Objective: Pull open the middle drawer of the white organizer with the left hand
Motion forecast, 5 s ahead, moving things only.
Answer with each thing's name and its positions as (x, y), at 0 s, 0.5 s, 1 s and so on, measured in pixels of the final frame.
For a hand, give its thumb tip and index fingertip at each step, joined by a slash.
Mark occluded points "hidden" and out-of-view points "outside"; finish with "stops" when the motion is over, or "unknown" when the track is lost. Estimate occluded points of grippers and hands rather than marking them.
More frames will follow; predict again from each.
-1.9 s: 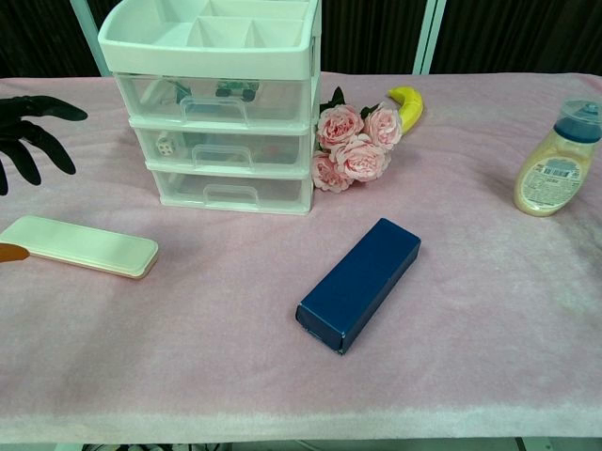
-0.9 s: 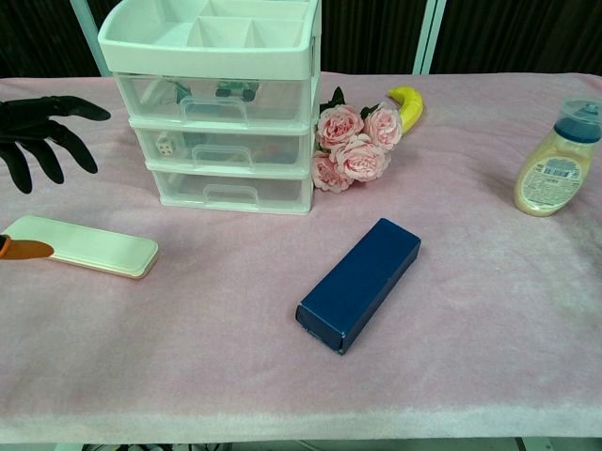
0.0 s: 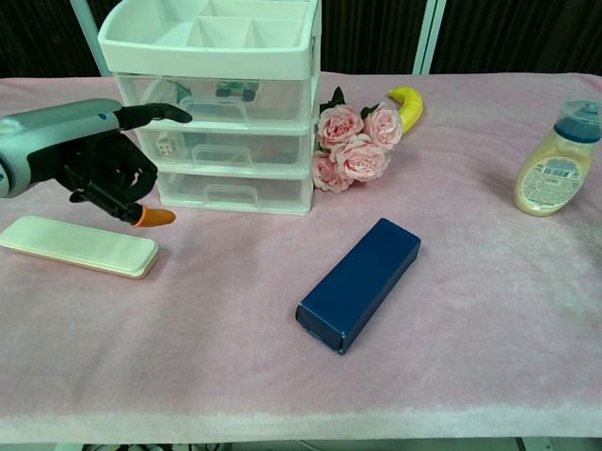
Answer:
clear plastic drawer: (220, 90) (220, 90) (220, 90) (224, 89) (227, 93) (223, 99) (222, 100) (222, 100) (222, 100) (220, 104) (215, 116)
green toy tank: (237, 87) (237, 87) (237, 87) (241, 87) (244, 90) (239, 94) (239, 96) (239, 96) (239, 96) (237, 98) (231, 109)
teal binder clip: (180, 91) (180, 91) (180, 91) (183, 91) (186, 97) (178, 105) (177, 108) (177, 108) (177, 108) (175, 111) (166, 121)
five-fingered robot hand: (175, 217)/(191, 118) (217, 209)/(216, 125) (240, 202)/(235, 123) (255, 200)/(246, 121) (265, 202)/(258, 131) (258, 214)/(263, 161) (233, 219)/(246, 146) (191, 165)/(219, 67) (173, 154)/(202, 74) (165, 159)/(187, 103) (152, 167)/(170, 125)

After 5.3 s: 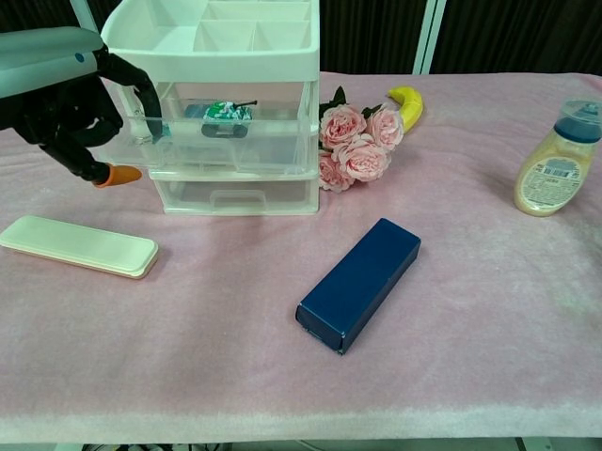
clear plastic drawer: (211, 125) (204, 138) (201, 142) (198, 152) stops
green toy tank: (227, 119) (222, 132) (220, 135) (222, 140) (222, 140) (222, 140) (222, 140) (222, 140) (218, 144) (219, 125) (178, 59)
teal binder clip: (159, 130) (151, 141) (148, 144) stops
five-fingered robot hand: (141, 174)/(158, 137) (128, 190)/(148, 151) (121, 192)/(147, 139) (116, 168)/(161, 69) (144, 125)/(178, 54) (173, 145)/(197, 95) (188, 161)/(216, 111) (199, 164)/(227, 117) (205, 162)/(229, 126) (212, 140)/(233, 109) (174, 77)/(193, 44)

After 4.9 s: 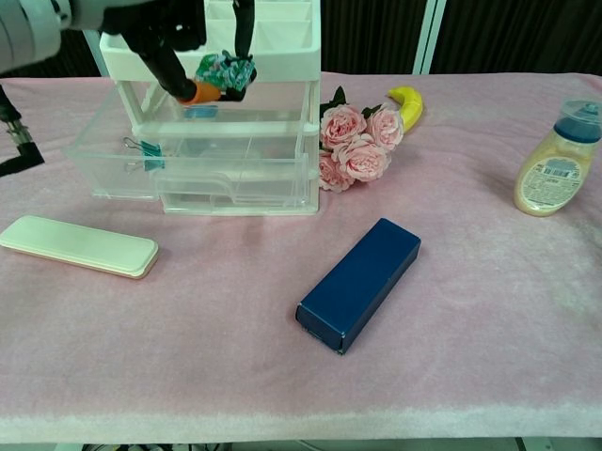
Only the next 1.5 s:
green toy tank: (226, 75) (45, 13) (9, 132) (23, 197)
five-fingered robot hand: (220, 93)/(241, 58) (47, 31)/(61, 4) (8, 148)/(17, 117) (19, 210)/(36, 183)

